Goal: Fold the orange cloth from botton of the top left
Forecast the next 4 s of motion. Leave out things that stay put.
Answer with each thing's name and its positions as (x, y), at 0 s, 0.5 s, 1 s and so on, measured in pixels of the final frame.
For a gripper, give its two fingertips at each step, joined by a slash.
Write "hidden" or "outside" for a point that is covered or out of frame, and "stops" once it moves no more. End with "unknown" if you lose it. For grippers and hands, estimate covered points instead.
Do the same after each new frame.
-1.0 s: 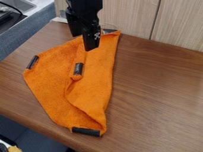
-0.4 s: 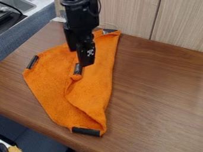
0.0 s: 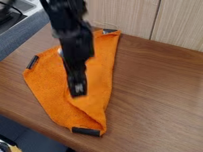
orange cloth: (75, 81) (75, 81) (75, 81) (76, 79) (76, 77) (78, 72) (79, 67) (78, 65) (78, 65)
black robot gripper: (79, 96)/(73, 79) (78, 135)/(78, 114) (81, 137)/(82, 128) (84, 125)/(84, 121) (85, 109)/(86, 105) (89, 81)/(88, 78) (90, 60)/(88, 58) (88, 63)/(85, 61) (87, 65)/(84, 63)

